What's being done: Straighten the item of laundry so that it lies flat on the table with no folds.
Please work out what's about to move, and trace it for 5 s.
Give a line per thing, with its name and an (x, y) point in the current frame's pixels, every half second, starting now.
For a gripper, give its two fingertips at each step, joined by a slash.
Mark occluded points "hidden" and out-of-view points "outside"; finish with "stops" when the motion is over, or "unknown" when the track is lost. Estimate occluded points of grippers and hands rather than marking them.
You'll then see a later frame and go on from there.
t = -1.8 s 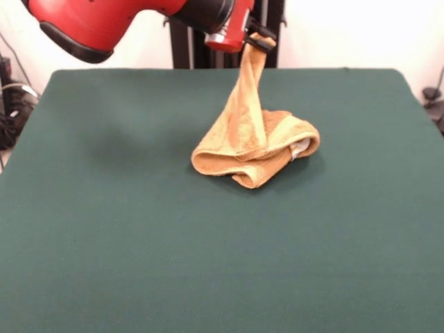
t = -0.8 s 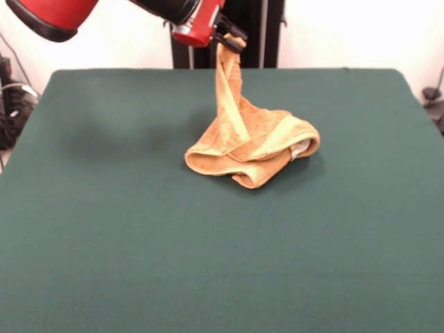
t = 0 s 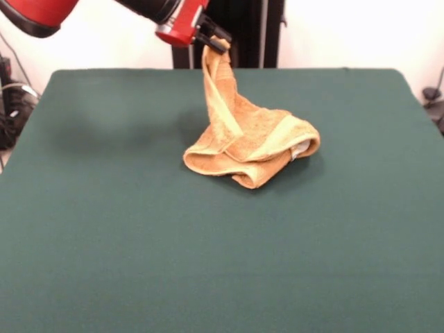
orange towel: (245, 130) (242, 129) (230, 126) (211, 125) (203, 124) (198, 124) (188, 121) (175, 118) (161, 114) (153, 113) (151, 113)
robot gripper with black fingers: (225, 51)/(231, 40) (206, 56)/(212, 45) (191, 57)/(197, 46) (176, 55)/(183, 45) (167, 59)/(174, 49) (157, 67)/(163, 57) (142, 69)/(148, 59) (123, 70)/(128, 60) (102, 71)/(106, 62) (90, 73)/(94, 64) (85, 76)/(88, 67)

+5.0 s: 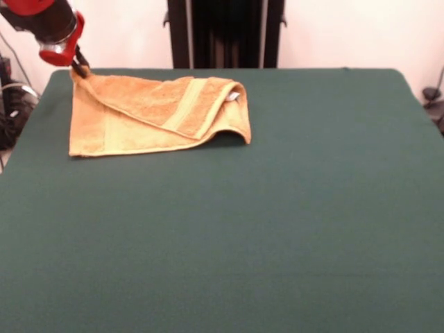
robot gripper with black fingers: (85, 76)/(88, 67) (82, 79)/(85, 70) (76, 80)/(78, 71) (73, 80)/(76, 71) (72, 80)/(75, 70) (68, 85)/(74, 64) (70, 77)/(79, 53) (80, 66)/(90, 42) (109, 64)/(120, 40) (134, 79)/(148, 58) (161, 84)/(176, 65)

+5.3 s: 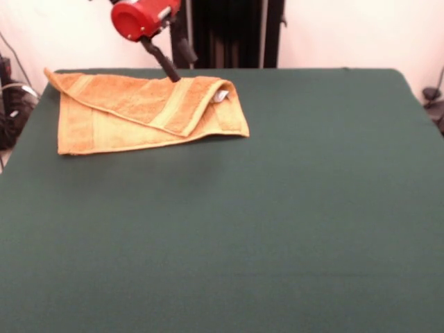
robot gripper with black fingers: (176, 80)/(194, 62) (216, 74)/(222, 67) (239, 79)/(245, 71) (246, 89)/(250, 83) (236, 95)/(240, 90) (219, 100)/(224, 94) (213, 104)/(219, 98) (209, 106)/(215, 101) (205, 120)/(211, 114) (209, 136)/(214, 130) (207, 133)/(213, 127)

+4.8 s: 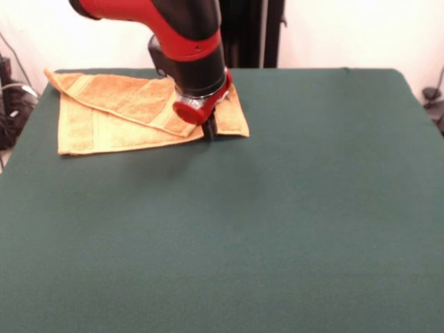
robot gripper with black fingers: (210, 139)/(215, 133) (203, 124)/(209, 118) (200, 119)/(207, 113) (199, 124)/(206, 119) (198, 127)/(205, 122) (202, 121)/(208, 116) (202, 121)/(209, 116) (201, 124)/(207, 121) stops

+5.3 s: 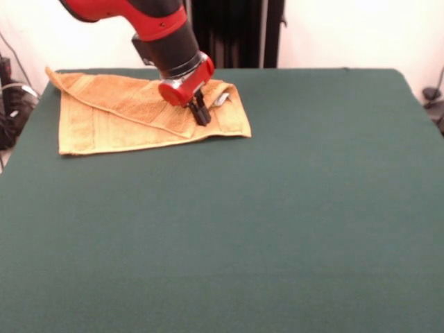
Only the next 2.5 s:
orange towel: (146, 112) (146, 112) (146, 113) (147, 113) (149, 114) (163, 121)
robot gripper with black fingers: (203, 126)/(208, 121) (203, 126)/(209, 121) (204, 126)/(209, 122) (204, 127)/(210, 123) (207, 128)/(213, 124) (223, 138)/(229, 133)

